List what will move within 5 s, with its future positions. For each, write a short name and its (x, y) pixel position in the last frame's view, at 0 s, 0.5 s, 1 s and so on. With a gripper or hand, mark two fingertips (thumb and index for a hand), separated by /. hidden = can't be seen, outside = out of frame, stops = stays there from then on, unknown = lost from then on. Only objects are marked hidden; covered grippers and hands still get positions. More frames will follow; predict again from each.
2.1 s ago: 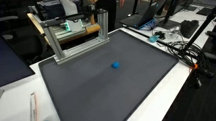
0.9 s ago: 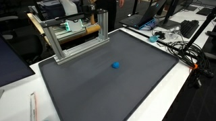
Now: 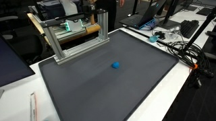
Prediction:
wooden roller: (92, 23) (92, 23) (92, 23) (92, 23) (92, 23) (93, 23) (93, 23) (92, 22) (96, 21) (100, 21) (110, 25)
gripper: (86, 1)/outside (86, 2)/outside (87, 4)/(98, 3) (86, 7)/(97, 6) (85, 9)/(97, 8) (85, 10)/(96, 9) (88, 11)/(95, 11) (89, 11)/(94, 10) (89, 11)/(95, 10) (95, 9)/(101, 8) (107, 10)/(113, 9)

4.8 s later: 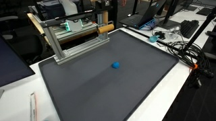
wooden roller: (106, 20) (116, 30) (116, 34) (118, 39) (117, 46) (116, 50) (116, 52) (116, 53) (117, 54) (117, 55) (118, 56)
gripper: (101, 8)/(108, 7) (113, 18)/(119, 16) (113, 22)/(120, 20) (115, 27)/(121, 26) (114, 36)/(121, 34) (114, 39)/(120, 38) (114, 42)/(120, 40) (113, 43)/(119, 42) (114, 43)/(120, 42) (115, 44)/(121, 43) (116, 46)/(122, 45)

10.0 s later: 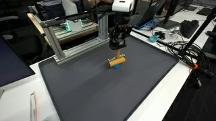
wooden roller: (117, 56) (117, 56) (117, 56) (117, 56) (118, 57) (118, 57) (118, 56) (117, 56) (117, 55) (117, 53) (119, 48)
gripper: (115, 46)/(122, 45) (115, 47)/(121, 45) (115, 47)/(121, 45) (115, 47)/(121, 45) (116, 48)/(122, 46) (115, 47)/(121, 45) (116, 48)/(122, 46) (116, 47)/(121, 45) (115, 47)/(121, 45) (115, 45)/(120, 43) (119, 37)/(123, 34)

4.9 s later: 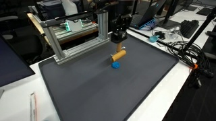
wooden roller: (119, 49) (120, 47) (121, 46) (122, 47) (119, 51) (117, 54) (116, 56) stops
gripper: (117, 39)/(122, 37) (120, 31)/(123, 28) (122, 33)/(121, 30) (123, 33)/(121, 31) (121, 39)/(119, 36) (118, 44)/(116, 41) (118, 47)/(116, 43) (119, 47)/(117, 44) stops

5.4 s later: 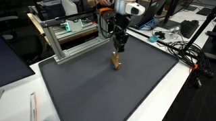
human hand: (110, 4)/(106, 6) (109, 4)/(106, 6) (109, 5)/(105, 6) (108, 5)/(105, 6) (108, 5)/(105, 7) (107, 5)/(104, 7) (107, 6)/(103, 7) (107, 6)/(103, 7) (107, 6)/(104, 7) (111, 4)/(108, 6) (113, 2)/(111, 4)

